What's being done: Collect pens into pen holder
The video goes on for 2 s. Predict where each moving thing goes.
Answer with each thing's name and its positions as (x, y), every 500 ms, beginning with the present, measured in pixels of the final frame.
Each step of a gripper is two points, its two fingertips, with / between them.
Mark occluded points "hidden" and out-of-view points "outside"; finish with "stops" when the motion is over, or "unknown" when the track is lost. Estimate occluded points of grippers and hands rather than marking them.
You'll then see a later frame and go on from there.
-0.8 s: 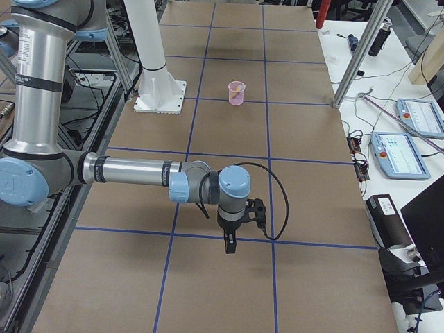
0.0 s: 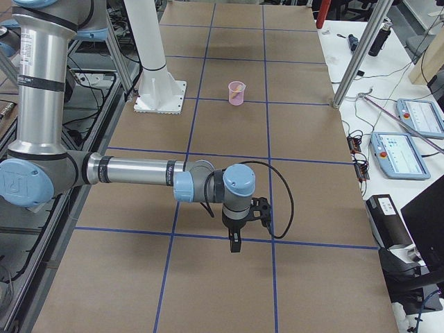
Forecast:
robot's right gripper: (231, 224)/(234, 248) (234, 221)/(237, 245) (233, 220)/(236, 244) (232, 221)/(235, 245) (235, 216)/(239, 239)

